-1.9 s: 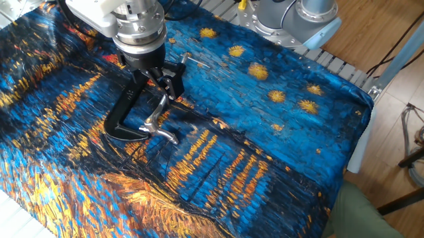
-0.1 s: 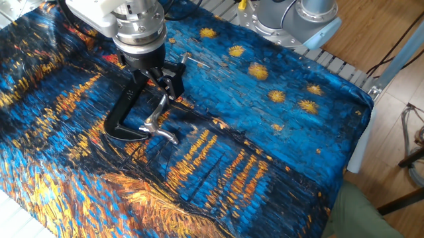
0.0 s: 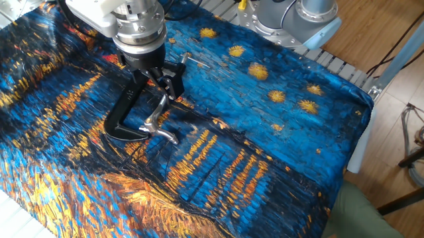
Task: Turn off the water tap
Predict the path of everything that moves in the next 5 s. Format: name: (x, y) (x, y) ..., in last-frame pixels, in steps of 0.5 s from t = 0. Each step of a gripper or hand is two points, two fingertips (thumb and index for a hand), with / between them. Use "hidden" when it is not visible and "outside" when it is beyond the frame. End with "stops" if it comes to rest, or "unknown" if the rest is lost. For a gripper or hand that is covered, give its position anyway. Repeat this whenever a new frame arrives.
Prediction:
black C-clamp: (147, 99) (147, 99) (147, 99) (147, 99) (147, 99) (147, 99) (147, 99) (147, 99) (147, 100) (153, 97) (160, 97)
silver water tap: (157, 129) (157, 129) (157, 129) (157, 129) (157, 129) (157, 129) (157, 129) (157, 129) (156, 130) (151, 130) (145, 130)
human hand on the right: outside outside outside outside outside outside (246, 134)/(243, 125) (190, 87)/(185, 77) (180, 79)/(172, 66) (191, 86)/(184, 71) (197, 96)/(194, 78)
human hand on the left: outside outside outside outside outside (368, 232)/(357, 223) (363, 227)/(359, 213) outside outside outside outside
gripper: (170, 98)/(141, 79) (170, 98)/(141, 79) (170, 98)/(141, 79) (159, 93)/(158, 93) (161, 94)/(160, 94) (159, 93)/(159, 93) (156, 95)/(156, 95) (157, 96)/(157, 96) (161, 97)/(160, 97) (161, 92)/(161, 91) (164, 80)/(164, 80)

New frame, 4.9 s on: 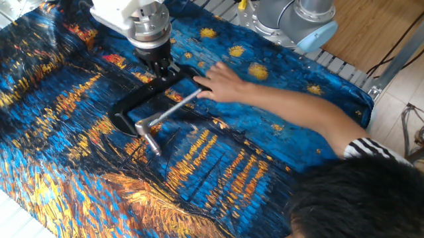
black C-clamp: (159, 98) (163, 92) (164, 91) (164, 91) (164, 91) (164, 91) (164, 91) (162, 92) (159, 93) stops
silver water tap: (148, 132) (136, 121) (133, 118) (133, 118) (133, 118) (133, 118) (133, 119) (132, 121) (129, 123) stops
human hand on the right: (197, 96)/(193, 78) (197, 98)/(198, 80) (206, 123)/(203, 109) (225, 177)/(221, 167) (235, 205)/(232, 198) (235, 205)/(233, 198) (235, 205)/(233, 198) (235, 205)/(233, 198) (227, 161)/(224, 151) (219, 117)/(216, 104) (219, 117)/(216, 104)
gripper: (163, 82)/(163, 82) (162, 86)/(161, 86) (155, 98)/(154, 98) (153, 96)/(153, 96) (153, 103)/(153, 103) (152, 107)/(152, 107) (146, 108)/(146, 108) (142, 111)/(142, 111) (137, 113)/(137, 113) (139, 116)/(139, 116) (142, 119)/(142, 119)

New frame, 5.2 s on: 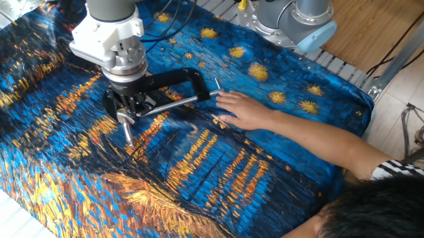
human hand on the right: (219, 117)/(216, 104) (219, 117)/(215, 104) (218, 118)/(215, 105) (217, 120)/(213, 107) (219, 117)/(214, 106) (223, 111)/(216, 103) (227, 106)/(219, 100) (177, 126)/(175, 114) (134, 124)/(134, 115) (133, 120)/(135, 112) (133, 119)/(137, 112)
gripper: (138, 119)/(137, 119) (129, 118)/(129, 118) (121, 120)/(120, 119) (112, 120)/(112, 119) (134, 115)/(133, 115) (161, 93)/(161, 93) (159, 74)/(159, 74) (154, 65)/(154, 64) (145, 73)/(145, 72) (145, 66)/(144, 65) (164, 64)/(163, 64)

